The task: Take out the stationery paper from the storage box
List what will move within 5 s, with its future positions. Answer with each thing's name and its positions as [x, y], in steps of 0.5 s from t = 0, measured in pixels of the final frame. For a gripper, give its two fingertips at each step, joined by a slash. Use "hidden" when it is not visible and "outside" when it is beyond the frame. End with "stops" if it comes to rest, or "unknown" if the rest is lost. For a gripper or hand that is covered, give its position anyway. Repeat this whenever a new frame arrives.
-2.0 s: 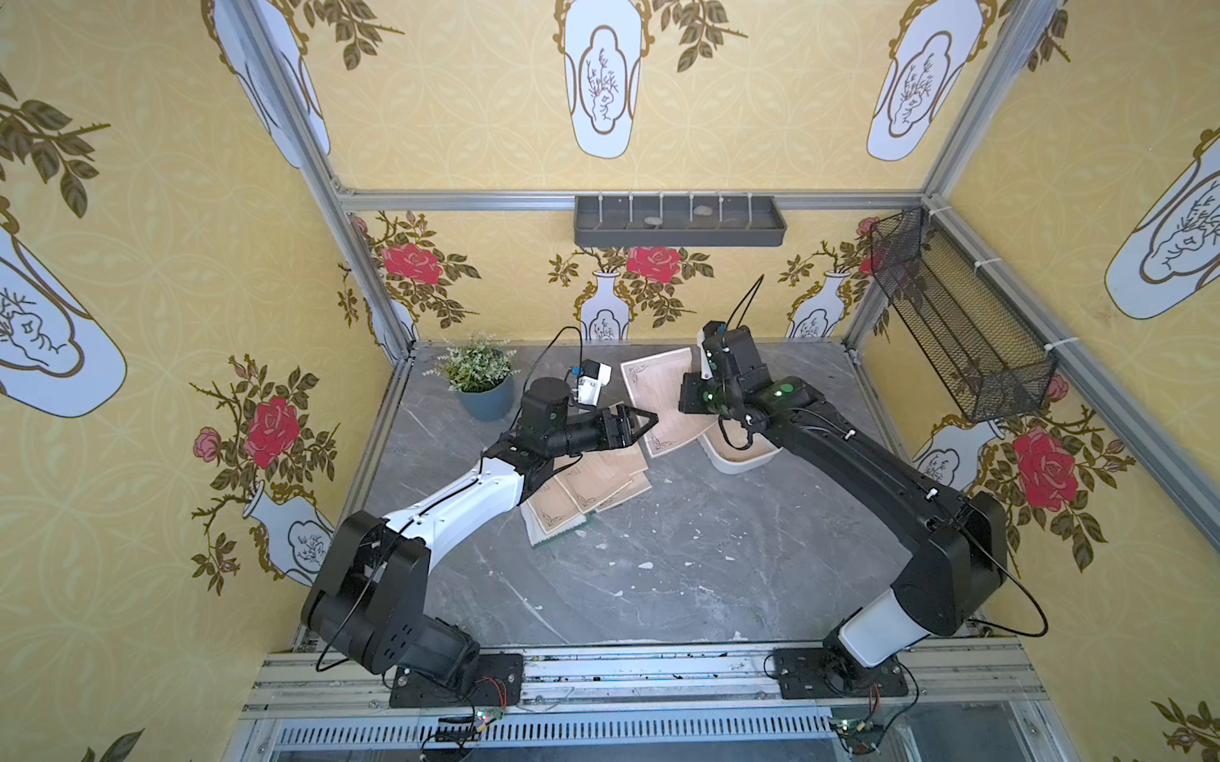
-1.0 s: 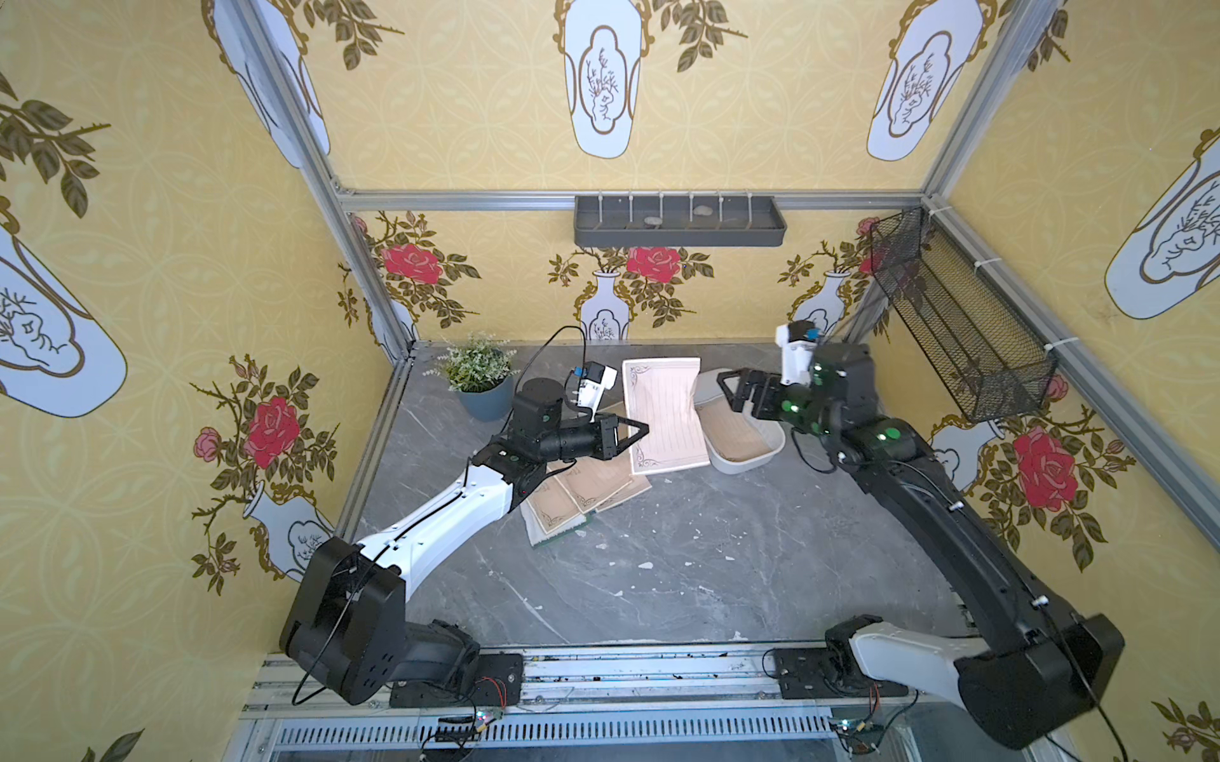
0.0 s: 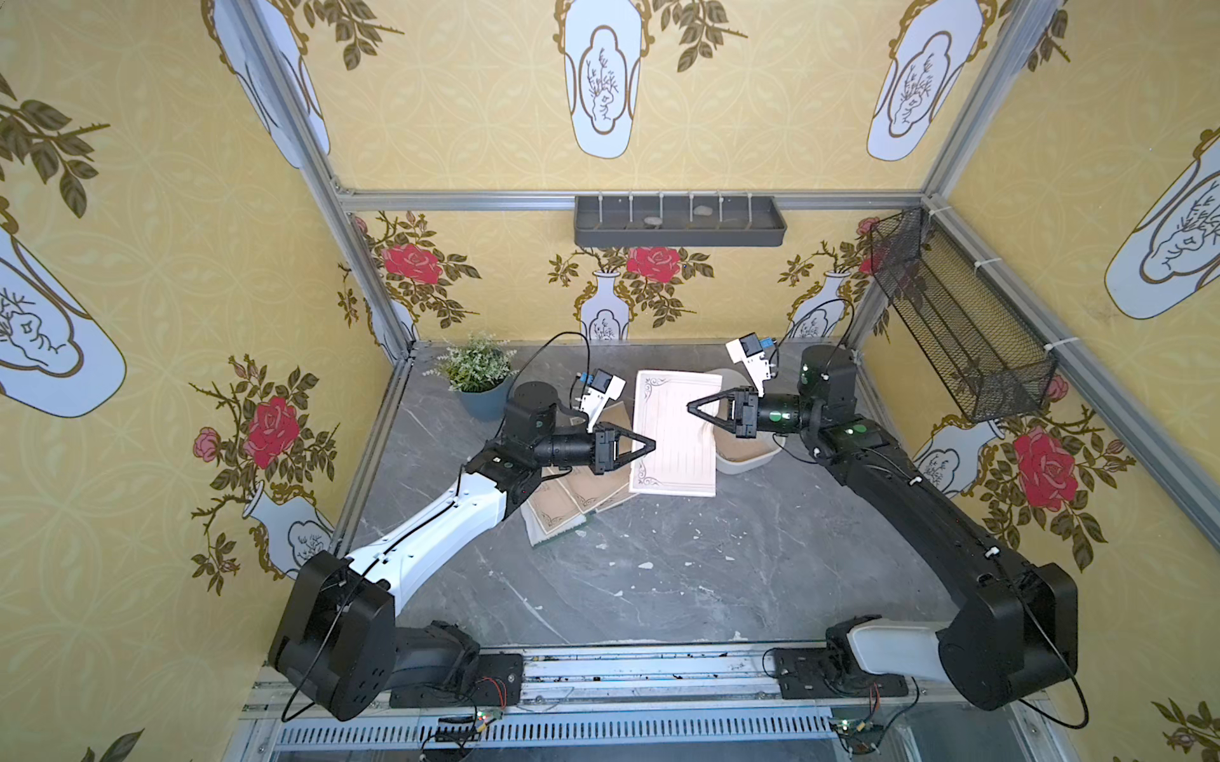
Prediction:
pink lined stationery sheet: [675, 432] [671, 436] [671, 436] [671, 438] [669, 438] [667, 440] [660, 436] [606, 436] [602, 446] stops
robot's left gripper: [654, 445]/[655, 445] [651, 449]/[652, 449] [651, 451]/[651, 451] [650, 449]/[650, 449] [650, 450]/[650, 450] [648, 451]/[648, 451] [640, 449]/[641, 449] [594, 448]/[595, 448] [585, 464]/[586, 464] [555, 467]/[581, 456] [535, 458]/[563, 448]
robot's right gripper: [689, 406]/[690, 406] [690, 412]/[692, 409] [690, 418]/[694, 414] [689, 429]/[689, 429] [693, 435]/[693, 435] [693, 436]/[693, 435] [691, 439]/[697, 437] [689, 442]/[700, 441] [703, 433]/[721, 436] [720, 421]/[748, 427] [730, 428]/[757, 429]

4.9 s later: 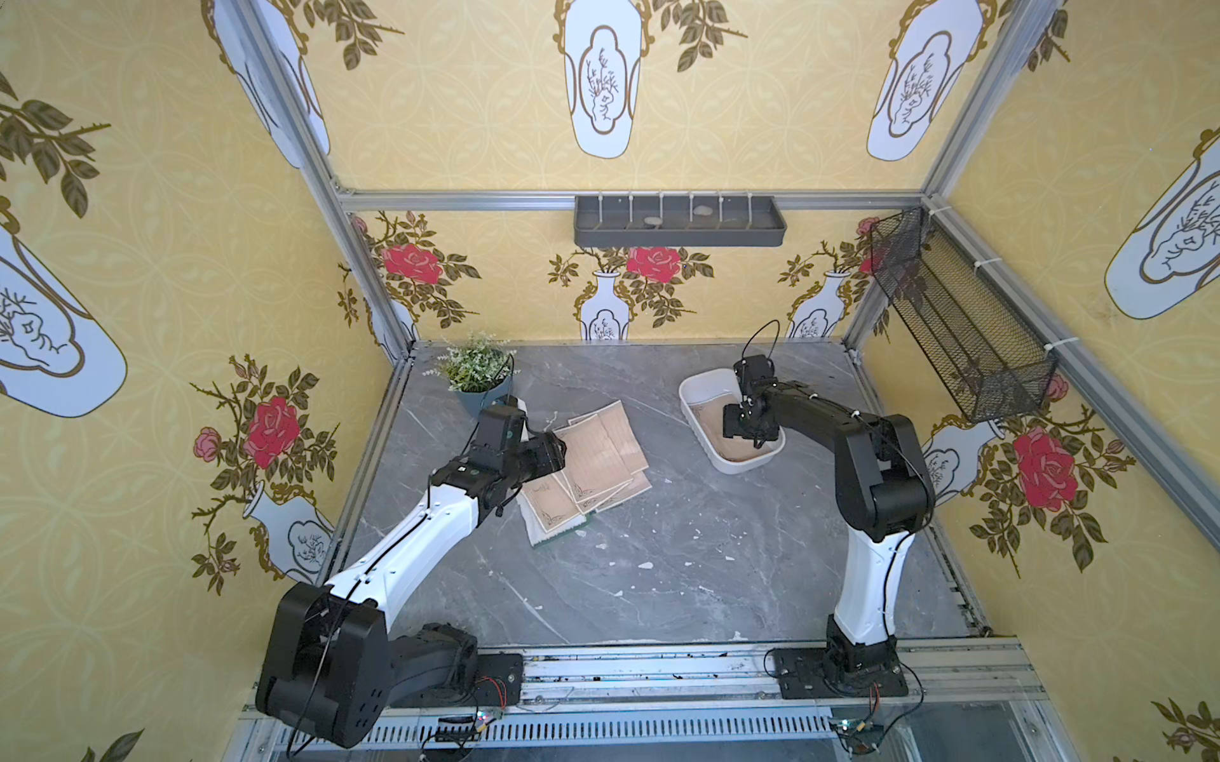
creased beige stationery sheet: [732, 429] [736, 425] [736, 416] [732, 413] [726, 412] [721, 412] [698, 406] [686, 401] [683, 411] [694, 425] [694, 427]
robot's left gripper: [536, 457]/[564, 447] [533, 465]/[561, 456] [533, 468]/[561, 458] [534, 470]/[562, 460] [582, 442]/[604, 432] [629, 434]/[650, 426] [658, 424]/[678, 416] [671, 422]/[678, 419] [670, 420]/[671, 420] [675, 436]/[675, 436] [674, 435]/[675, 435]
robot's right gripper: [729, 429]/[757, 431] [730, 418]/[757, 419] [738, 415]/[751, 416] [742, 418]/[743, 418] [749, 416]/[749, 416] [746, 407]/[747, 407] [726, 400]/[726, 400] [713, 394]/[714, 394] [701, 393]/[734, 397] [772, 382]/[776, 384] [745, 395]/[732, 397]

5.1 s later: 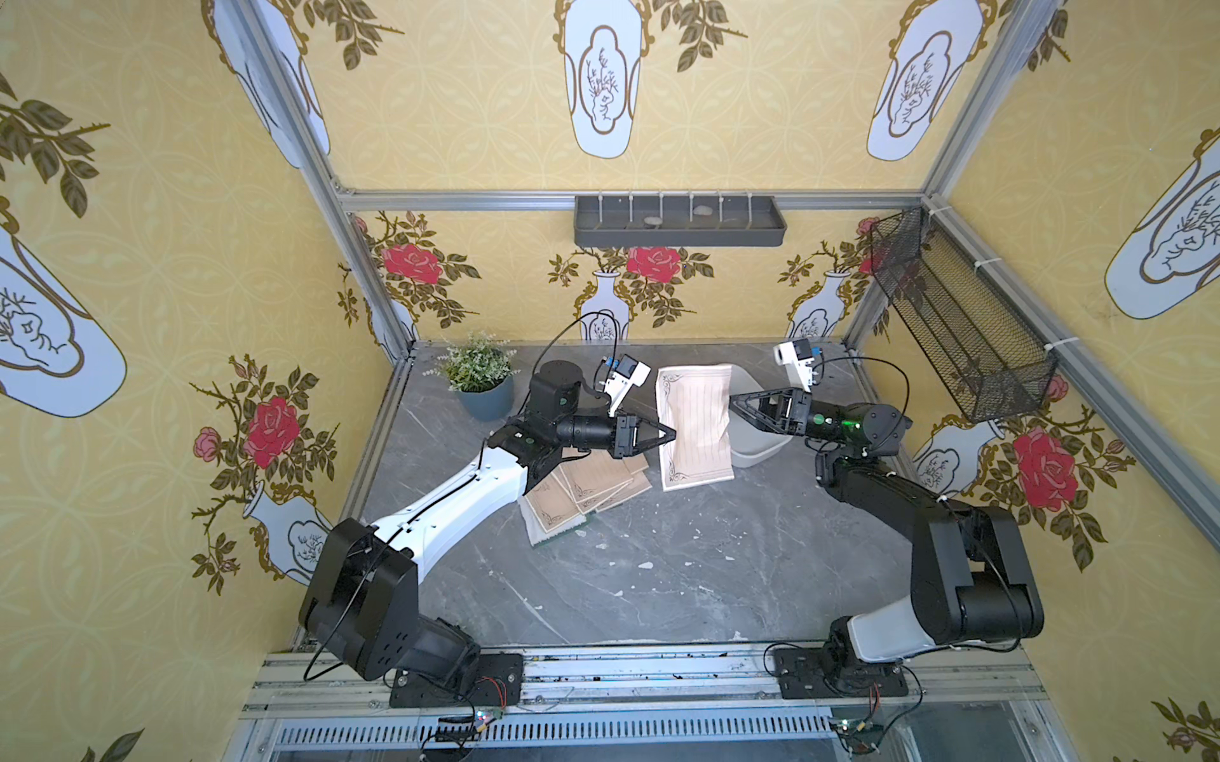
creased beige stationery sheet: [694, 427] [693, 427] [691, 428] [686, 429] [681, 429] [679, 429] [675, 429] [667, 429] [624, 427] [607, 437] [602, 446]
robot's left gripper: [674, 435]/[675, 435] [674, 435]/[674, 435] [671, 436]/[671, 437] [663, 437]/[663, 438] [658, 437]/[658, 437] [656, 438]/[656, 438] [653, 438]/[654, 438] [647, 438]/[647, 438] [606, 429]/[606, 429] [600, 445]/[601, 444] [581, 459]/[590, 456]
robot's right gripper: [739, 398]/[727, 400] [701, 407]/[701, 406] [703, 413]/[702, 413] [706, 422]/[705, 421] [704, 430]/[704, 429] [702, 436]/[703, 435] [701, 439]/[701, 439] [700, 441]/[700, 441] [697, 441]/[705, 443] stops

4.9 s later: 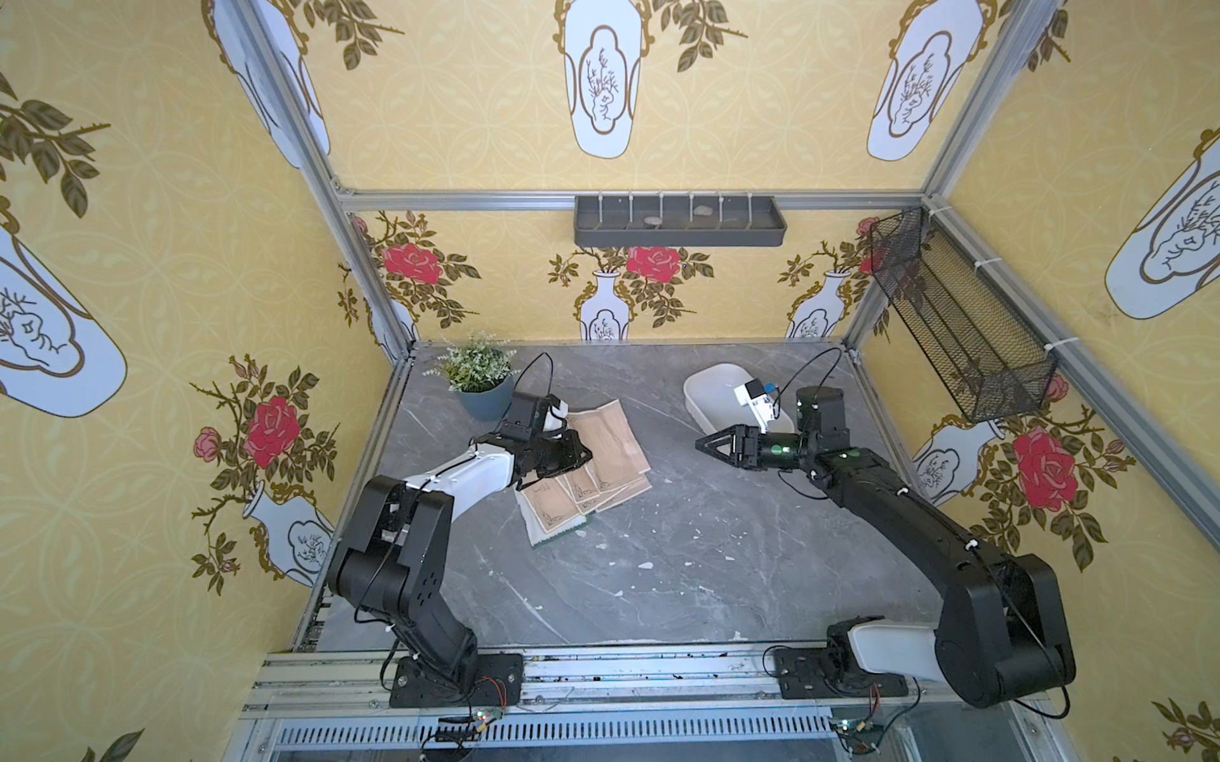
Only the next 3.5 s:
robot's left gripper: [587, 457]/[591, 455] [557, 462]/[575, 456] [485, 454]/[513, 446] [441, 473]/[494, 459] [431, 465]/[484, 452] [434, 471]/[484, 460] [422, 463]/[471, 452] [429, 460]/[477, 451]
robot's right gripper: [696, 444]/[707, 448] [695, 445]/[706, 450] [724, 431]/[747, 433] [780, 455]/[826, 468] [794, 464]/[843, 478] [798, 460]/[847, 475] [805, 460]/[856, 475] [826, 454]/[874, 472]

